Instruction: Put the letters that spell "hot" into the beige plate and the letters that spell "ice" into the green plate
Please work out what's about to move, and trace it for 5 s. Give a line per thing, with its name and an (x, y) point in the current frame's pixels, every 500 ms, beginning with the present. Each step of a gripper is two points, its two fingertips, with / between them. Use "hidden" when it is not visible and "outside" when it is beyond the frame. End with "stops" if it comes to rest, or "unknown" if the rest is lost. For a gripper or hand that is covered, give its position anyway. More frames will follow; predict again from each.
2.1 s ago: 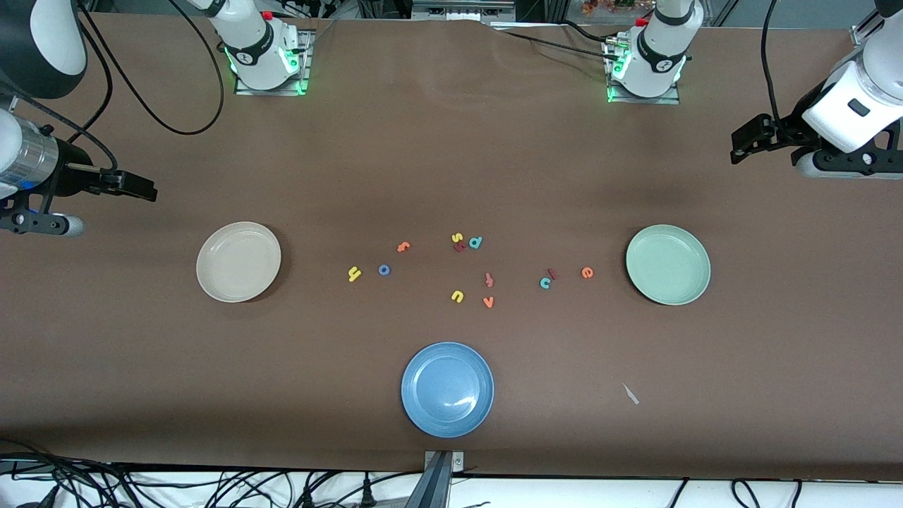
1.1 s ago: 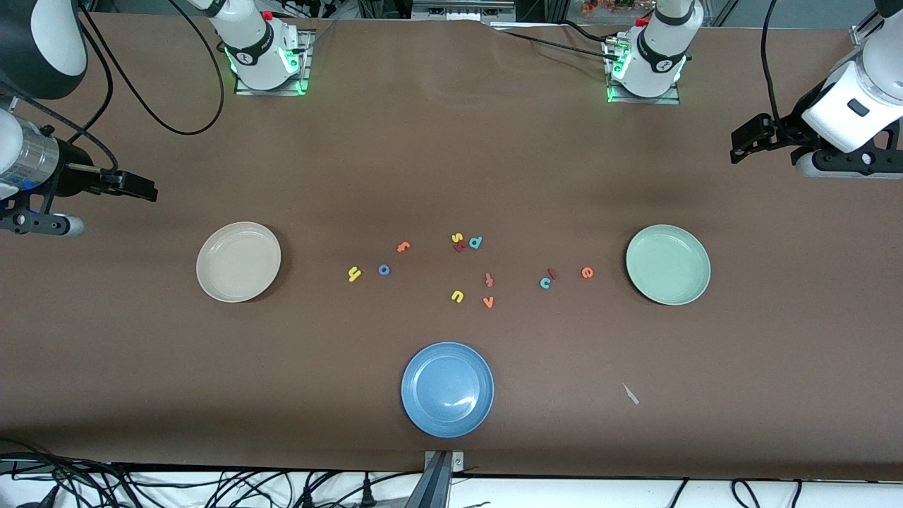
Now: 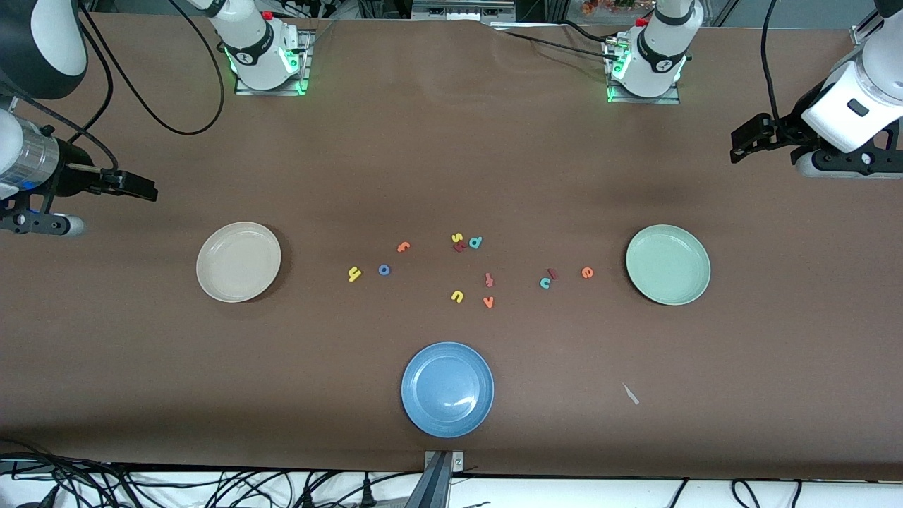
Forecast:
robot's left gripper: (734, 157)/(789, 158) (733, 158)/(789, 159) (733, 158)/(789, 159) (733, 158)/(789, 159) (734, 165)/(789, 167) (732, 171)/(787, 173) (731, 175)/(785, 177) (734, 183)/(789, 186) stops

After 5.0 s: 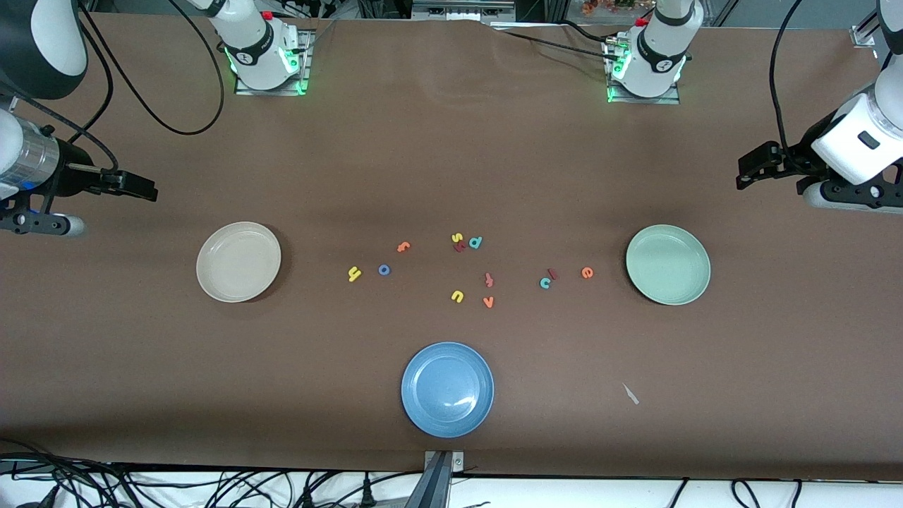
robot's left gripper: (740, 183)/(795, 188) (740, 183)/(795, 188) (740, 183)/(795, 188) (740, 184)/(795, 188) (738, 183)/(793, 188) (691, 182)/(744, 193) (640, 213)/(683, 233) (579, 256)/(610, 283) (578, 263)/(604, 291) (578, 260)/(601, 286) (585, 274)/(592, 281)
robot's right gripper: (104, 190)/(154, 196) (104, 190)/(154, 196) (104, 190)/(154, 196) (104, 190)/(154, 196) (104, 190)/(154, 196) (105, 190)/(154, 196) (125, 200)/(174, 205) (181, 216)/(228, 224) (232, 228)/(272, 245) (301, 248)/(330, 273) (318, 263)/(342, 289)

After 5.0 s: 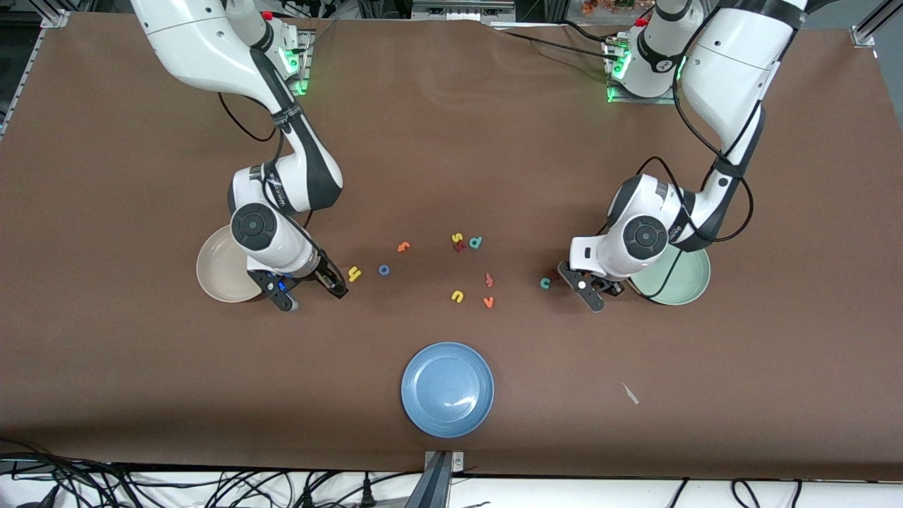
robot's left gripper: (585, 273)/(593, 281) (593, 282)/(600, 289) (658, 265)/(667, 272) (665, 255)/(676, 262) (646, 252)/(679, 275) (553, 234)/(585, 259) (546, 253)/(574, 278) (548, 265)/(564, 282) (544, 264)/(561, 280) (543, 264)/(558, 280) (546, 268)/(554, 276)
robot's right gripper: (316, 263)/(341, 288) (328, 259)/(351, 284) (335, 260)/(357, 285) (340, 262)/(360, 284) (347, 267)/(360, 282) (351, 272)/(358, 280) (353, 273)/(359, 281) (338, 267)/(346, 273) (279, 259)/(289, 262) (236, 251)/(247, 253) (247, 248)/(278, 256)

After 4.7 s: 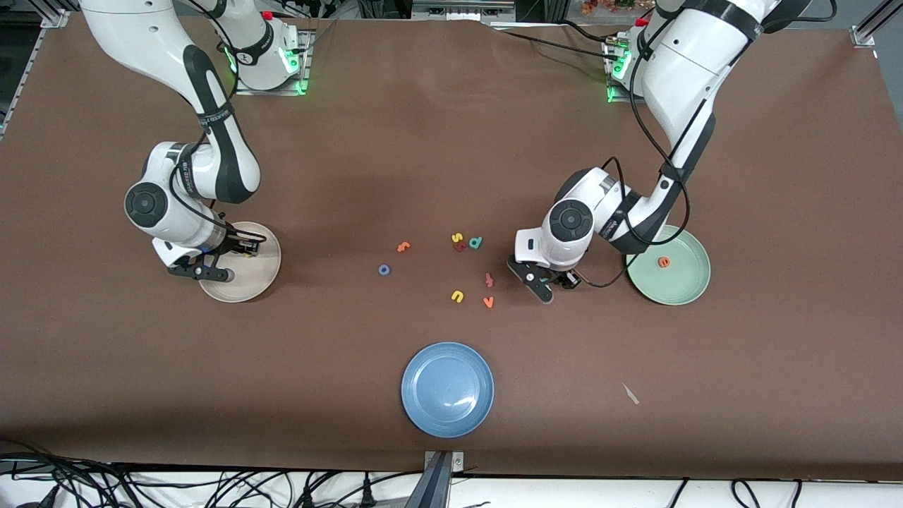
blue letter o: (384, 270) (384, 270) hidden hidden hidden hidden hidden hidden hidden hidden (257, 246)
robot's left gripper: (543, 265)/(558, 279) (548, 269)/(556, 276) (589, 258)/(598, 265) (651, 259)/(661, 266) (635, 254)/(659, 273) (581, 252)/(618, 269) (536, 266)/(573, 281) (528, 273)/(553, 283) (531, 274)/(549, 281) (535, 277)/(553, 284) (539, 280)/(557, 287)
robot's right gripper: (239, 250)/(254, 252) (262, 248)/(296, 261) (317, 262)/(349, 279) (351, 262)/(383, 278) (366, 258)/(397, 275) (373, 263)/(395, 275) (377, 266)/(391, 274) (379, 268)/(389, 273) (346, 264)/(356, 269) (280, 250)/(291, 251) (243, 241)/(258, 241)

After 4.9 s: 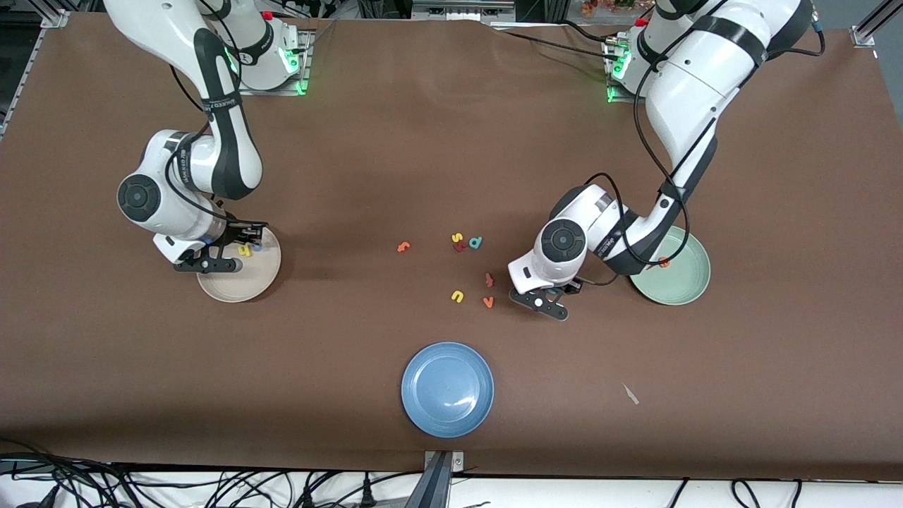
robot's left gripper: (539, 279)/(556, 286) (547, 281)/(565, 288) (545, 280)/(561, 286) (547, 282)/(562, 288) (549, 285)/(556, 288) (580, 295)/(588, 298) (683, 285)/(692, 288) (670, 268)/(690, 276) (663, 237)/(709, 256) (721, 202)/(780, 219) (728, 198)/(786, 209)
robot's right gripper: (246, 241)/(258, 241) (256, 240)/(289, 248) (332, 241)/(359, 264) (365, 247)/(389, 273) (385, 241)/(408, 267) (389, 239)/(411, 265) (395, 235)/(416, 258) (402, 243)/(412, 255) (405, 247)/(409, 252) (361, 242)/(367, 246) (288, 230)/(295, 232)

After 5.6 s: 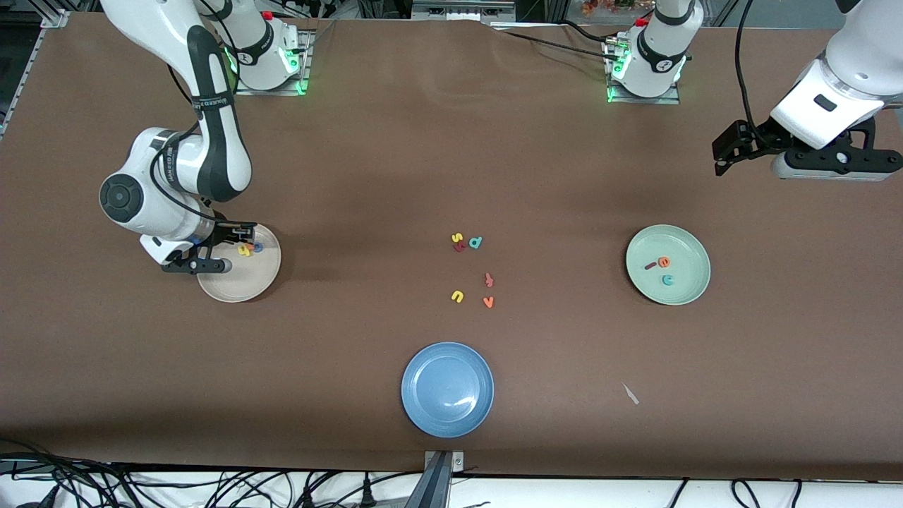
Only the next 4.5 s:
robot's right gripper: (235, 240)/(250, 240) (244, 233)/(281, 241) (230, 230)/(271, 242) (163, 233)/(202, 248) (97, 193)/(145, 205) (88, 176)/(136, 188) (86, 169)/(132, 181) (85, 170)/(132, 182) stops

